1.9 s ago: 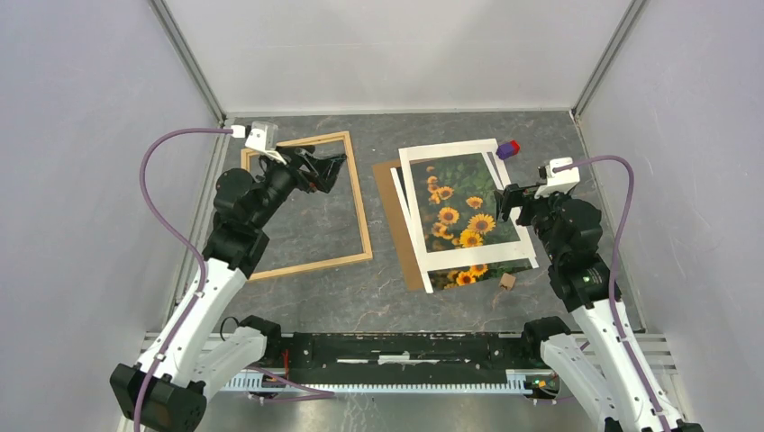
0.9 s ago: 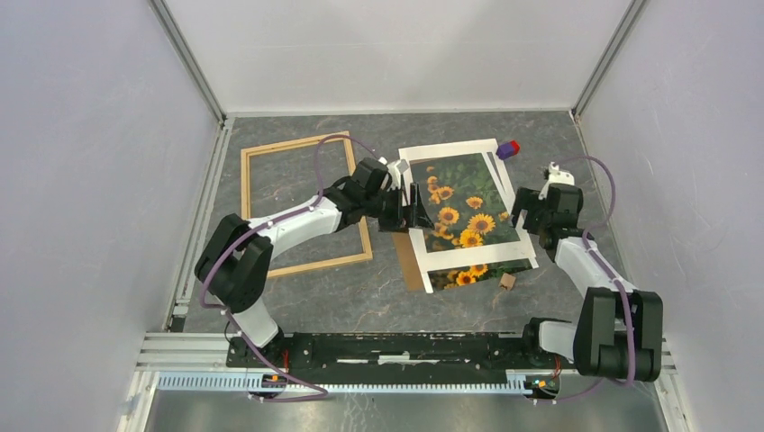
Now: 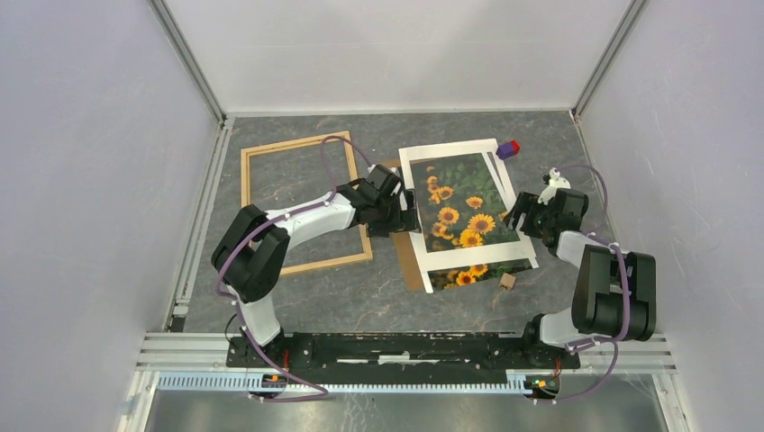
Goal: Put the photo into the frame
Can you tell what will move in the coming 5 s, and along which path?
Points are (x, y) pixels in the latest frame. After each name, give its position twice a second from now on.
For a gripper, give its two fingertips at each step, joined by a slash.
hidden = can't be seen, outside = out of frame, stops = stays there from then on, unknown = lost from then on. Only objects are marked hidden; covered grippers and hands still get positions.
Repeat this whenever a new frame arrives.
clear plastic sheet: (461, 203) (453, 201) (452, 200) (452, 200) (452, 200) (452, 200) (452, 199) (449, 196) (419, 191) (348, 191) (310, 192)
robot's left gripper: (391, 235)/(420, 231) (395, 234)/(421, 228) (391, 244)/(417, 236) (396, 255)/(420, 243) (399, 243)/(419, 233) (404, 234)/(412, 225) (413, 227)/(419, 218) (416, 214)/(417, 214) (381, 199)/(381, 199) (305, 194)/(305, 194) (291, 211)/(291, 211)
robot's right gripper: (504, 218)/(527, 223) (490, 226)/(511, 229) (490, 227)/(511, 230) (489, 225)/(510, 228) (489, 225)/(510, 228) (489, 225)/(510, 228) (488, 225)/(509, 228) (488, 227)/(509, 230) (491, 230)/(516, 233) (461, 225)/(486, 222) (410, 232)/(432, 223)

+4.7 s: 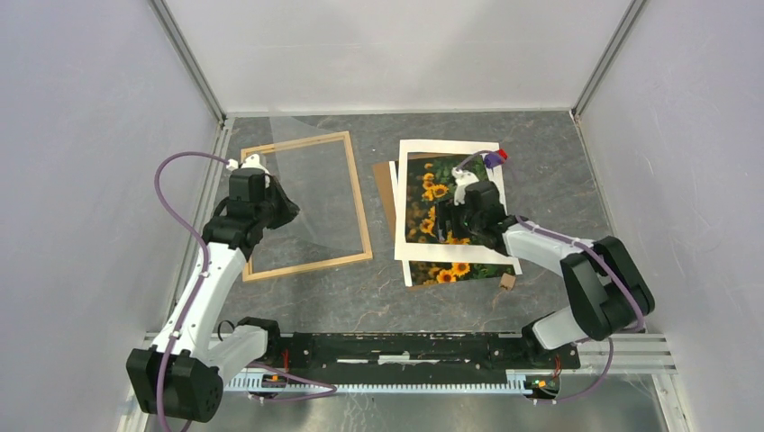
clear plastic sheet: (314, 191) (307, 192) (300, 194) (297, 197) (300, 199) stops
robot's left gripper: (297, 207)/(297, 207) (287, 214)/(287, 214) (273, 218)/(273, 218) (273, 218)/(273, 218) (273, 212)/(281, 207) (271, 219)/(283, 212) (258, 237)/(276, 218) (260, 245)/(269, 224) (253, 243)/(260, 218) stops
robot's right gripper: (433, 230)/(456, 223) (397, 230)/(417, 221) (389, 225)/(408, 215) (395, 232)/(414, 221) (397, 232)/(416, 222) (389, 231)/(409, 220) stops

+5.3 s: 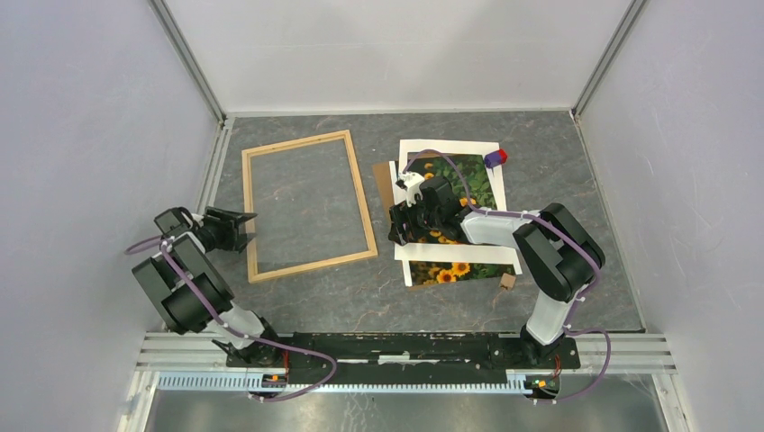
clear plastic sheet: (304, 202) (304, 200) (298, 192) (292, 178) (306, 175) (313, 184) (312, 192) (310, 194) stops
robot's left gripper: (254, 232)/(255, 215) (261, 211)/(262, 202) (257, 196)/(257, 196) (267, 130)/(267, 130) (293, 118)/(293, 118) (277, 181)/(277, 181) (274, 187)/(274, 187) (272, 193)/(272, 193) (269, 193)/(269, 193) stops
robot's right gripper: (389, 237)/(408, 225) (389, 237)/(408, 225) (390, 236)/(409, 224) (393, 233)/(412, 222) (399, 232)/(421, 219) (410, 225)/(434, 212) stops

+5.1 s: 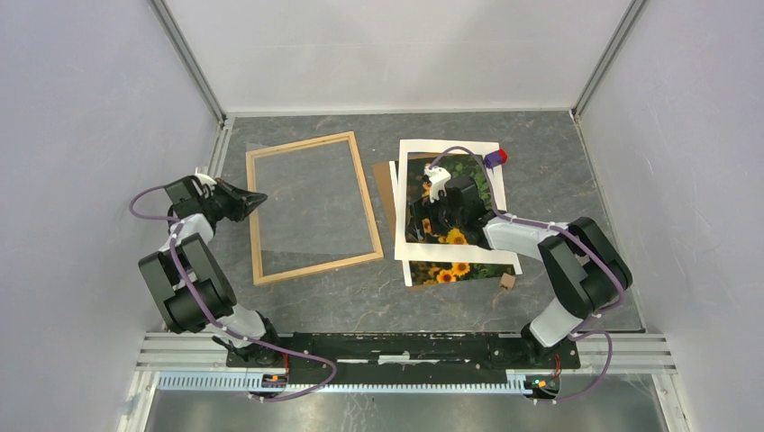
clear plastic sheet: (306, 196) (306, 195) (307, 193) (309, 199) (309, 202) (304, 194) (299, 178) (318, 170) (323, 175) (329, 176) (317, 187)
robot's left gripper: (265, 196)/(265, 196) (266, 189)/(266, 189) (270, 183)/(270, 183) (268, 193)/(270, 185) (266, 188)/(268, 180) (272, 183)/(272, 183) (285, 142)/(285, 142) (296, 129)/(296, 129) (301, 139)/(301, 139) (302, 132)/(302, 132) (285, 166)/(285, 166)

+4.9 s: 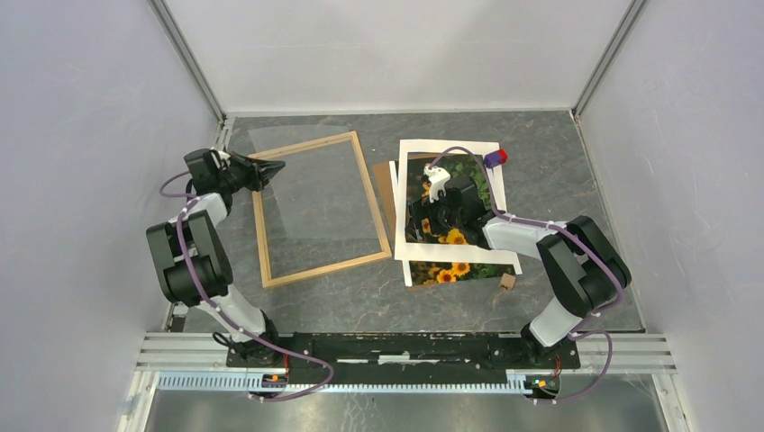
clear plastic sheet: (318, 185) (315, 198) (313, 200) (312, 200) (313, 199) (315, 195) (322, 179) (323, 182) (318, 193) (316, 200) (315, 199)
robot's left gripper: (285, 163)/(285, 163) (281, 178)/(281, 178) (278, 182)/(278, 182) (274, 181)/(274, 181) (278, 179)/(278, 179) (278, 173)/(278, 173) (299, 146)/(299, 146) (299, 154)/(299, 154) (286, 169)/(286, 169) (282, 178)/(282, 178) (279, 177)/(279, 177)

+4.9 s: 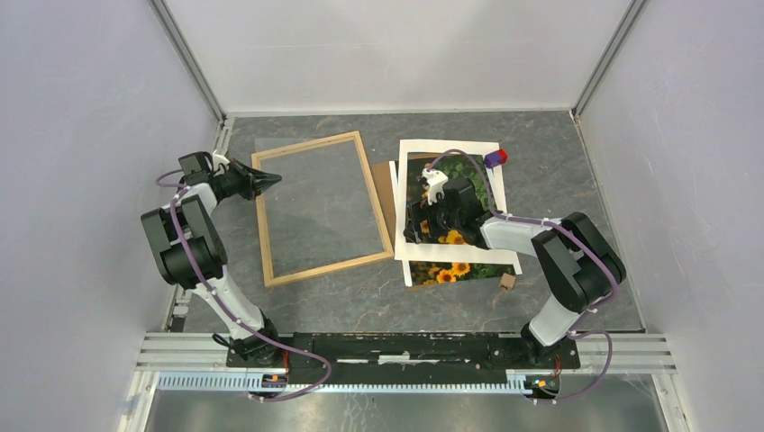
clear plastic sheet: (315, 199) (314, 199) (315, 197) (316, 194) (316, 193) (317, 191) (318, 189) (319, 186) (321, 184) (320, 185) (318, 190)
robot's left gripper: (280, 177)/(280, 177) (277, 177)/(277, 177) (281, 176)/(281, 176) (283, 171)/(283, 171) (285, 170)/(285, 170) (285, 168)/(285, 168) (289, 165)/(289, 165) (292, 162)/(292, 162) (295, 159)/(295, 159) (295, 160)/(295, 160) (287, 167)/(287, 167)

